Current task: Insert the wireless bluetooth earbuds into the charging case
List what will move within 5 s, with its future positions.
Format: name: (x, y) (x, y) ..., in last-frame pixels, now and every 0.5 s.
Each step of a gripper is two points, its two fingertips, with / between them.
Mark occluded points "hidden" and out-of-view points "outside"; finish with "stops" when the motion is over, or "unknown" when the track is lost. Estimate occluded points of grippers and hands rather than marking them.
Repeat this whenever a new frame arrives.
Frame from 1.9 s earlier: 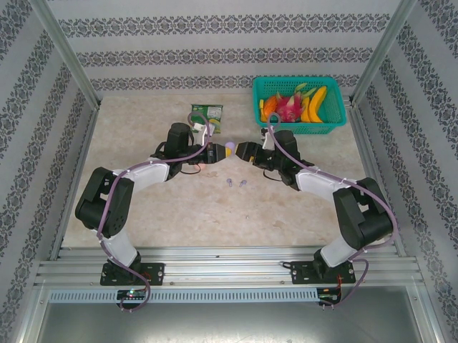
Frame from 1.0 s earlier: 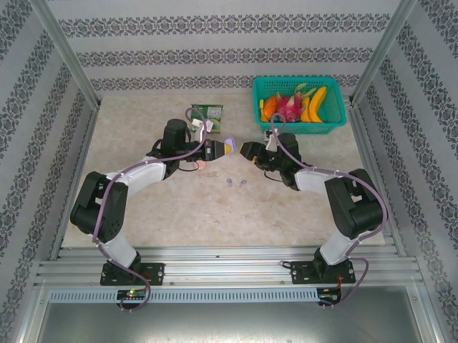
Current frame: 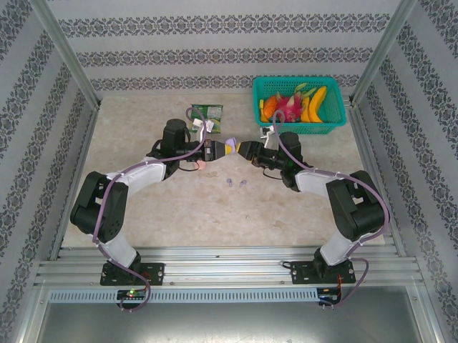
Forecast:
purple charging case: (230, 145) (230, 144) (230, 143) (234, 141) (235, 139) (234, 147) (233, 152) (231, 154) stops
robot's left gripper: (229, 149)/(231, 150) (229, 149)/(231, 149) (229, 148)/(231, 148) (218, 144)/(231, 147) (202, 129)/(222, 137) (215, 143)/(227, 150) (223, 148)/(230, 153) (226, 154)/(230, 156) (226, 156)/(230, 158) stops
robot's right gripper: (235, 148)/(240, 152) (234, 146)/(236, 147) (235, 147)/(235, 147) (239, 144)/(239, 144) (242, 140)/(242, 140) (240, 147)/(240, 147) (237, 150)/(237, 149) (235, 151)/(236, 151) stops

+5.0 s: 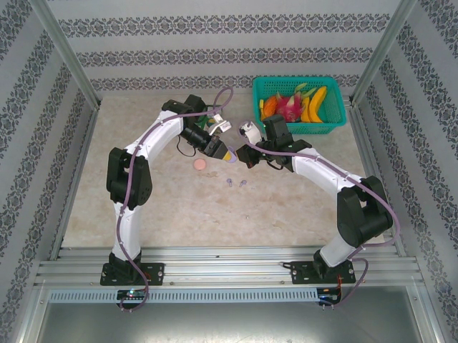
purple charging case: (230, 156) (230, 157) (230, 157) (229, 158) (220, 150) (207, 139) (206, 141) (207, 143) (204, 138) (200, 135) (200, 135)
robot's left gripper: (227, 158)/(229, 159) (227, 158)/(229, 160) (227, 159)/(229, 160) (227, 159)/(229, 160) (215, 154)/(218, 155) (207, 142)/(210, 143) (204, 145)/(207, 148) (206, 149)/(209, 152) (203, 142)/(206, 145) (200, 139)/(203, 142) (200, 139)/(203, 142)
robot's right gripper: (236, 153)/(236, 153) (236, 154)/(236, 154) (235, 154)/(235, 154) (235, 155)/(237, 154) (243, 150)/(254, 143) (259, 142)/(283, 139) (265, 139)/(286, 141) (244, 167)/(259, 167) (228, 172)/(240, 171) (225, 180)/(235, 178) (225, 181)/(234, 180)

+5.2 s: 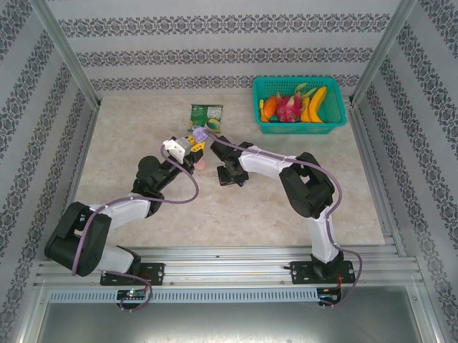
purple charging case: (200, 134) (199, 134) (199, 134) (200, 134) (204, 136) (215, 139) (223, 140) stops
robot's left gripper: (200, 139)/(203, 142) (199, 139)/(203, 142) (199, 139)/(203, 142) (200, 139)/(203, 142) (202, 140)/(205, 143) (214, 144)/(217, 148) (225, 143)/(227, 147) stops
robot's right gripper: (226, 182)/(234, 181) (227, 182)/(234, 181) (228, 182)/(233, 181) (231, 179)/(235, 179) (240, 165)/(244, 164) (243, 142)/(248, 141) (232, 131)/(238, 129) (227, 135)/(231, 132) (225, 137)/(230, 134) stops

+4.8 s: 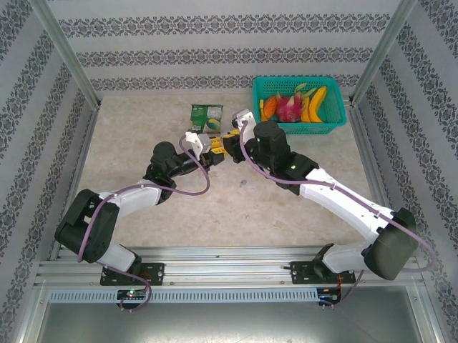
purple charging case: (226, 139) (226, 139) (226, 139) (225, 140) (222, 141) (217, 140) stops
purple earbud: hidden hidden hidden (224, 143) (221, 144) (215, 143) stops
robot's left gripper: (227, 143)/(229, 147) (227, 144)/(229, 148) (227, 144)/(229, 148) (226, 144)/(228, 148) (221, 145)/(223, 148) (215, 146)/(218, 149) stops
robot's right gripper: (224, 137)/(228, 135) (223, 141)/(227, 139) (218, 143)/(232, 136) (250, 120)/(265, 119) (254, 166)/(268, 171) (242, 181)/(255, 187) (239, 181)/(250, 187) (243, 182)/(248, 184) stops

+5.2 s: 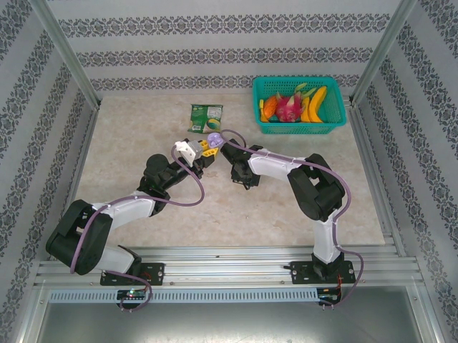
purple charging case: (214, 140) (215, 140) (217, 143) (219, 143) (224, 137) (228, 135) stops
purple earbud: (213, 143) (213, 143) (215, 146) (218, 146) (223, 141) (227, 139) (228, 139) (228, 139) (228, 139) (228, 139) hidden
robot's left gripper: (214, 144)/(217, 148) (214, 144)/(217, 148) (214, 145)/(217, 148) (218, 150)/(221, 154) (225, 142)/(227, 146) (229, 140)/(231, 144) stops
robot's right gripper: (244, 179)/(249, 181) (247, 179)/(251, 180) (255, 166)/(259, 167) (255, 139)/(260, 139) (246, 127)/(250, 127) (236, 130)/(240, 129) (234, 131)/(238, 130) (232, 132)/(235, 131) (231, 135)/(234, 134) (229, 136)/(240, 132) (232, 131)/(247, 128)

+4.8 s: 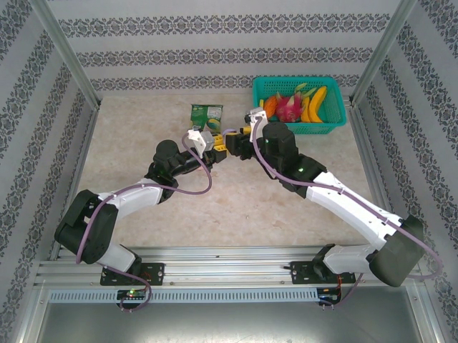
purple charging case: (230, 136) (230, 136) (231, 139) (234, 146) (235, 147) (240, 160) (235, 170) stops
robot's left gripper: (229, 141)/(231, 145) (229, 141)/(231, 145) (230, 144)/(232, 148) (232, 146)/(234, 150) (234, 149)/(236, 152) (238, 163)/(241, 163) (234, 172)/(238, 172) (219, 171)/(239, 169) (201, 142)/(225, 144) (161, 145)/(188, 151) (134, 158)/(160, 160)
robot's right gripper: (228, 135)/(241, 131) (249, 118)/(264, 117) (236, 109)/(245, 109) (230, 132)/(234, 132) (258, 140)/(268, 142) (265, 158)/(275, 161) (266, 156)/(277, 160) (266, 152)/(283, 158) (284, 150)/(309, 158) (314, 160)/(340, 168) (311, 159)/(337, 165)

